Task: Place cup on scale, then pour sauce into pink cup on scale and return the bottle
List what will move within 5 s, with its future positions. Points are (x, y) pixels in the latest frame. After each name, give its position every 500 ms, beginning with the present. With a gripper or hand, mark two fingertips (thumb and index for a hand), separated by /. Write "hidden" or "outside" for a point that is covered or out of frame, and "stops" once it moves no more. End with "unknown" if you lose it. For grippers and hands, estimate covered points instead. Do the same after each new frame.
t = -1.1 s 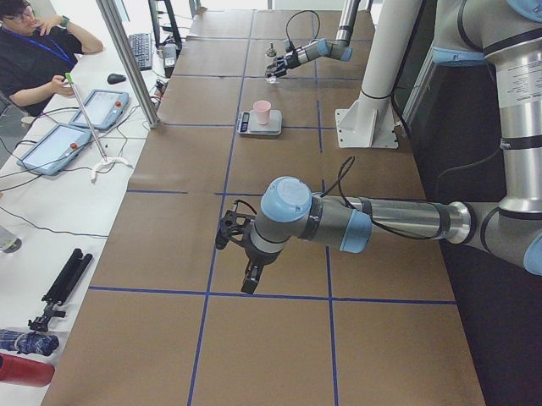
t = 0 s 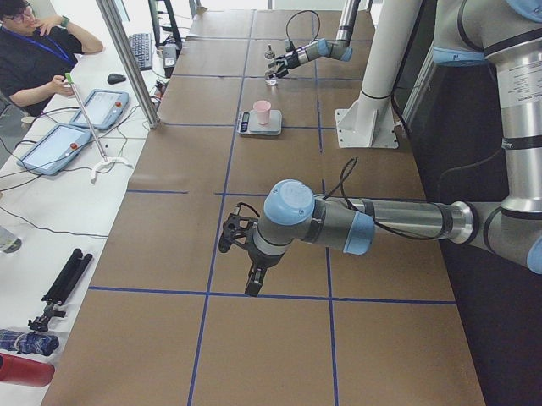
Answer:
human hand on the right: (35, 22)/(32, 27) (35, 22)/(32, 27) (35, 22)/(32, 27) (35, 21)/(32, 27) (35, 21)/(32, 25) (34, 20)/(31, 20) stops
robot's left gripper: (249, 289)/(259, 258) (250, 289)/(259, 258) (250, 289)/(259, 258) (250, 289)/(259, 258) (250, 288)/(259, 257) (251, 288)/(261, 257) (252, 288)/(261, 257) (252, 287)/(261, 257) (251, 287)/(260, 256) (253, 291)/(262, 260) (257, 301)/(264, 269)
robot's right gripper: (271, 79)/(270, 70) (271, 78)/(270, 68) (274, 78)/(273, 69) (282, 76)/(280, 67) (285, 69)/(283, 61) (284, 63)/(281, 55) (271, 52)/(269, 44) (259, 32)/(257, 24) (254, 15)/(253, 8) (263, 10)/(263, 4) outside

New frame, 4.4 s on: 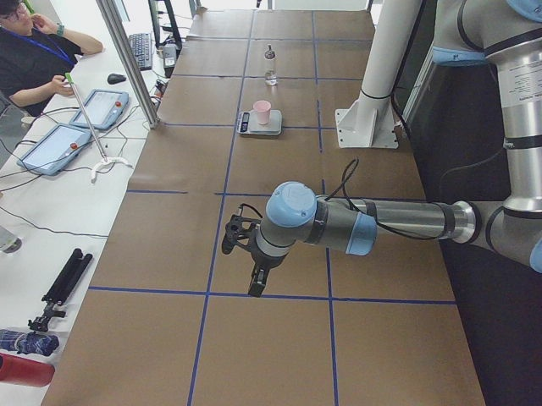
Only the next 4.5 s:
robot's left gripper: (253, 290)/(262, 259) (257, 299)/(264, 268) (260, 306)/(266, 274) (261, 310)/(267, 277) (263, 312)/(268, 279) (263, 313)/(268, 280) (249, 300)/(255, 268) (247, 297)/(254, 266) stops
robot's right gripper: (260, 11)/(260, 5) (274, 1)/outside (288, 1)/outside (282, 2)/outside (278, 7)/outside stops

